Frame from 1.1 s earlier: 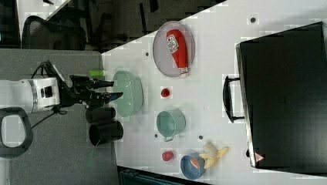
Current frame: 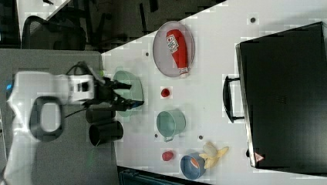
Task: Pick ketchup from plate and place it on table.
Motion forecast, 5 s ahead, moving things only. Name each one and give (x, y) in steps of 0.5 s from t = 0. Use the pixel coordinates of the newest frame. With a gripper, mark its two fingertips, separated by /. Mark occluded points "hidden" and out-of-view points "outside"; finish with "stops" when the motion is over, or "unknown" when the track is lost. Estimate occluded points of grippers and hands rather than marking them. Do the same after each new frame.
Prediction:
red plush ketchup bottle: (178, 51) (178, 51) (178, 51) (178, 51) (178, 51) (178, 51) (166, 54) (145, 62) (125, 69) (159, 90) (181, 99)
black two-finger robot gripper: (131, 86)/(144, 103) (148, 81)/(157, 89) (164, 75)/(170, 76) (171, 66)/(176, 67) (178, 56)/(183, 57) (182, 51)/(187, 52) (172, 55)/(177, 56) (152, 63)/(157, 64) (133, 71)/(138, 72) (166, 92)/(170, 94) (186, 102)/(191, 104)

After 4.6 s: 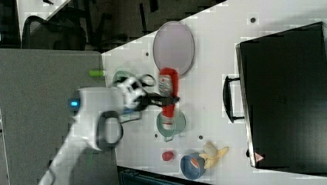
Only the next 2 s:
red plush ketchup bottle: (168, 96) (185, 101) (196, 104) stops
black two-finger robot gripper: (175, 98)/(179, 100) (190, 104)/(195, 106) (188, 103)/(195, 108) (158, 95)/(170, 105) (143, 90)/(157, 103)

